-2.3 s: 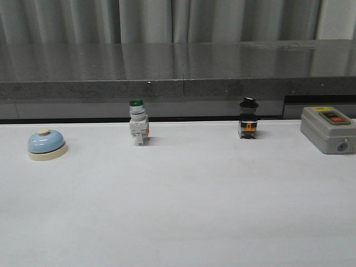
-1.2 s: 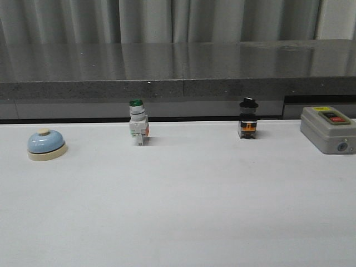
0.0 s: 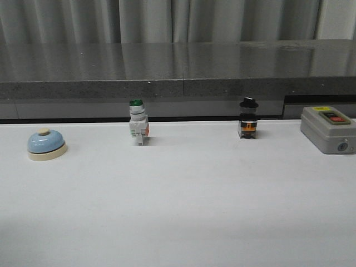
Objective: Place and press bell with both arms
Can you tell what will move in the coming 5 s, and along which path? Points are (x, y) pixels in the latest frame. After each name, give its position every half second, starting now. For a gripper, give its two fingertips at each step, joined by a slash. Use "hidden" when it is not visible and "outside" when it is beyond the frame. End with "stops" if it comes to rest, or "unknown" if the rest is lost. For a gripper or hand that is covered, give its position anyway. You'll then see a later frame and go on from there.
blue bell with cream base: (47, 145) (47, 145) (47, 145) (47, 145) (47, 145) (47, 145) (49, 140) (82, 117) (161, 109) (197, 143) (196, 165)
left gripper: outside outside (0, 89)/(22, 88) (9, 112)/(44, 111) (19, 137)/(66, 137) (22, 147)/(65, 147) (32, 141)/(64, 143) (67, 117)/(99, 120) (146, 108)/(177, 114) (182, 141)/(213, 150) (179, 153)/(213, 164)

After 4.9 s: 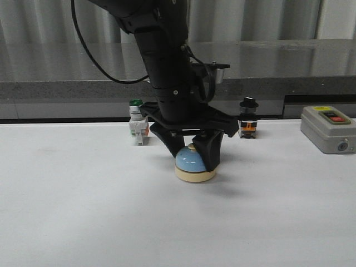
left gripper: (180, 160)/(211, 171) (177, 125)/(220, 135) (175, 105)/(226, 113) outside outside outside outside outside outside outside outside

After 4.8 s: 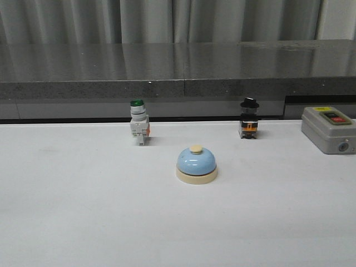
right gripper: outside outside outside outside outside outside (330, 97)/(334, 100) (272, 112)/(275, 115) (205, 132)/(208, 134) (193, 144)/(196, 146) (203, 117)/(206, 119)

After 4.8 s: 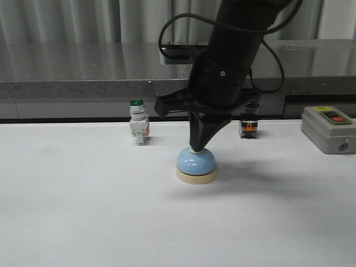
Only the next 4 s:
right gripper: (194, 150)/(197, 152) (215, 67)/(219, 70) (342, 29)/(346, 32) outside outside outside outside outside outside

